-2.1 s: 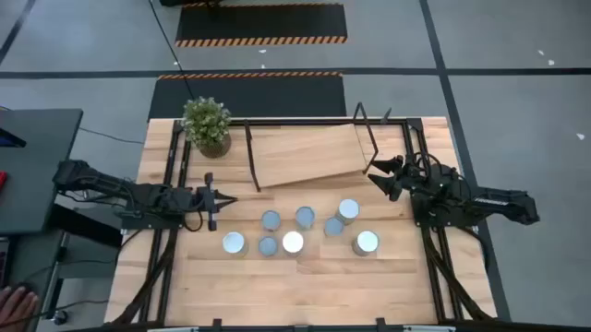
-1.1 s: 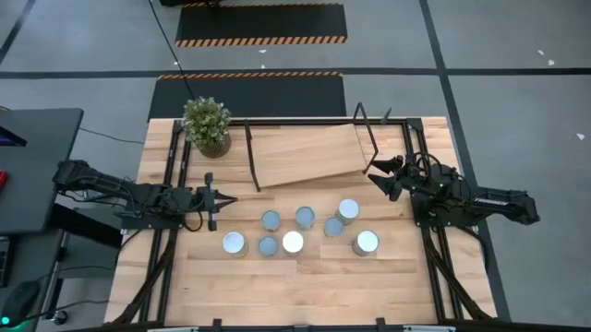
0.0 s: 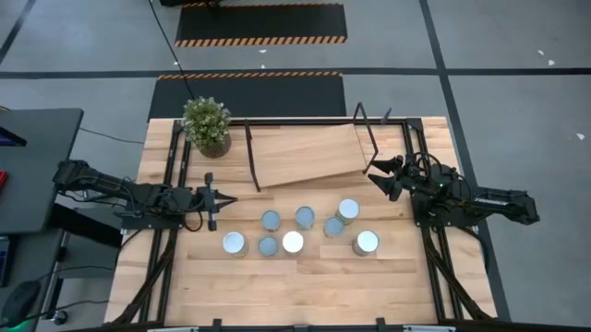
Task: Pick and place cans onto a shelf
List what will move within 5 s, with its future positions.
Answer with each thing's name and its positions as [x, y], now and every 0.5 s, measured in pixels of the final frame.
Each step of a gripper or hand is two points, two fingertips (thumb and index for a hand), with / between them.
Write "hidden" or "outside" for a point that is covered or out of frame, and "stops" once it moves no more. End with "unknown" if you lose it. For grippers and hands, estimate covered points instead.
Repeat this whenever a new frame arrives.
robot's left gripper: [237, 199]/[237, 200] [237, 190]/[237, 191] [237, 188]/[236, 188] [229, 171]/[229, 171] [226, 164]/[225, 164] stops
robot's right gripper: [367, 174]/[370, 161] [367, 174]/[370, 161] [367, 174]/[370, 161] [377, 158]/[376, 151] [382, 149]/[379, 146] [383, 148]/[379, 147] [387, 146]/[379, 147] [365, 161]/[369, 150] [347, 192]/[352, 170] [342, 213]/[342, 188] [342, 222]/[341, 198]

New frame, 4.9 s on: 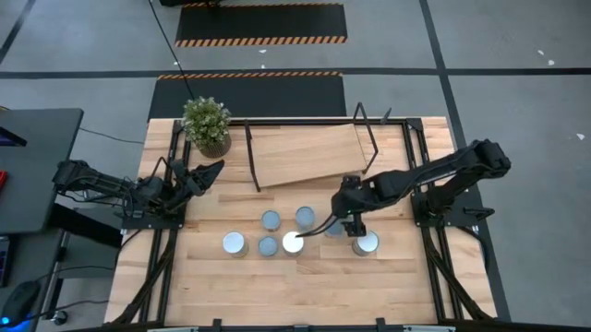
tall can with yellowish label: hidden hidden [339, 184] [341, 157] [342, 148] [343, 145] [343, 141] [341, 139] hidden hidden hidden
robot's right gripper: [342, 222]/[340, 198] [346, 221]/[346, 199] [346, 204]/[344, 184] [342, 161]/[342, 142] [346, 152]/[345, 134] [346, 154]/[344, 133] [352, 145]/[352, 123] [340, 145]/[341, 123] [338, 133]/[342, 110] [348, 142]/[347, 120] [346, 133]/[346, 112]

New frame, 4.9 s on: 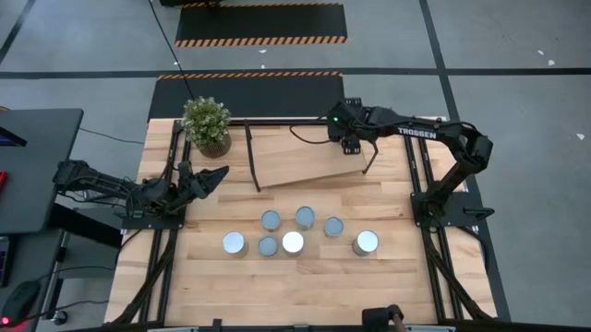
tall can with blue label: [366, 243] [366, 243] [366, 243] [366, 243] [366, 243] [366, 243] [367, 243] [361, 221] [348, 187] [350, 163] [351, 154]
robot's right gripper: [346, 135]/[346, 113] [343, 137]/[345, 114] [324, 205]/[325, 183] [344, 235]/[352, 214] [354, 244]/[367, 226] [360, 253]/[373, 234] [367, 253]/[376, 235] [363, 230]/[367, 212] [351, 193]/[353, 174] [352, 166]/[355, 149] [354, 163]/[356, 145]

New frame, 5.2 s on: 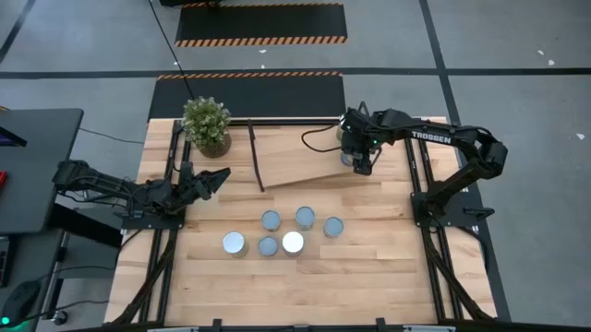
robot's left gripper: [230, 169]/[230, 171] [229, 168]/[229, 170] [230, 169]/[230, 171] [230, 170]/[230, 172] [230, 170]/[230, 172] [230, 170]/[230, 172] [231, 171]/[230, 172] [231, 171]/[230, 172] [239, 185]/[239, 189] [241, 206]/[242, 210] [231, 228]/[229, 232]
robot's right gripper: [355, 164]/[357, 146] [348, 165]/[350, 146] [348, 161]/[348, 143] [353, 161]/[354, 141] [352, 158]/[352, 136] [354, 152]/[353, 130] [354, 151]/[353, 129] [329, 182]/[329, 159] [323, 212]/[319, 189] [314, 237]/[310, 211] [304, 248]/[304, 220]

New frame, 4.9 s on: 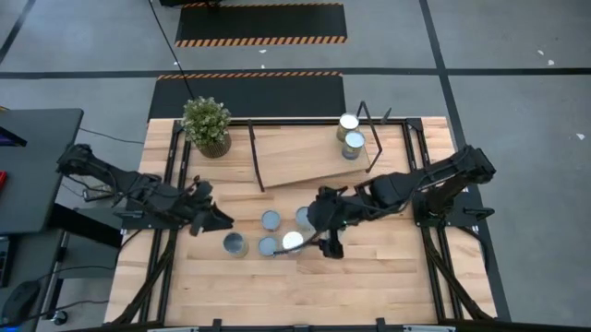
tall silver-topped can: [293, 244] hidden hidden hidden hidden hidden hidden [318, 123] [321, 130] [326, 130] [327, 130]
hand on the right: outside outside outside outside outside outside outside [347, 310]/[356, 297] [349, 312]/[358, 299] [344, 314]/[366, 296] [339, 322]/[360, 302]
robot's left gripper: [233, 223]/[232, 227] [226, 235]/[224, 241] [224, 239]/[222, 244] [224, 238]/[223, 243] [226, 235]/[225, 240] [231, 216]/[231, 223] [229, 190]/[232, 196] [229, 182]/[232, 187] stops
robot's right gripper: [308, 245]/[307, 217] [287, 262]/[283, 234] [291, 256]/[283, 230] [293, 255]/[285, 231] [291, 251]/[286, 232] [284, 229]/[283, 207] [298, 168]/[297, 148] [311, 126]/[316, 110] [315, 136]/[319, 121] [322, 134]/[327, 117] [320, 135]/[324, 115]

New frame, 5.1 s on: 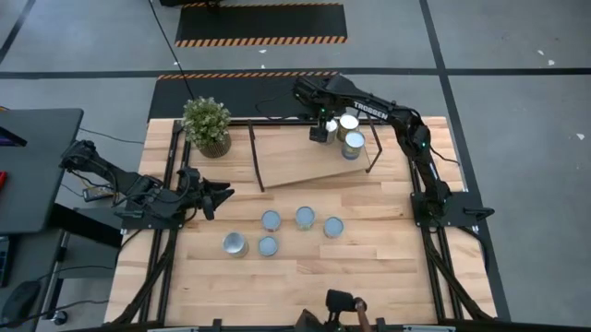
tall silver-topped can: [235, 244] [235, 244] [235, 244] [235, 244] [238, 247] [246, 256] [247, 256] [247, 256] [248, 256] [257, 259] [264, 261]
robot's left gripper: [230, 185]/[234, 190] [231, 212]/[232, 220] [210, 223]/[213, 230] [219, 220]/[224, 227] [234, 229]/[238, 237] [237, 240]/[240, 247] [234, 246]/[236, 254] [241, 235]/[243, 243] [231, 247]/[232, 255] [245, 251]/[247, 259] [255, 250]/[258, 258]
robot's right gripper: [317, 133]/[322, 112] [291, 173]/[293, 150] [285, 225]/[290, 200] [274, 251]/[277, 223] [265, 252]/[266, 226] [266, 254]/[266, 228] [264, 260]/[265, 234] [264, 260]/[263, 234] [264, 261]/[263, 235] [268, 263]/[267, 237] [276, 267]/[273, 242]

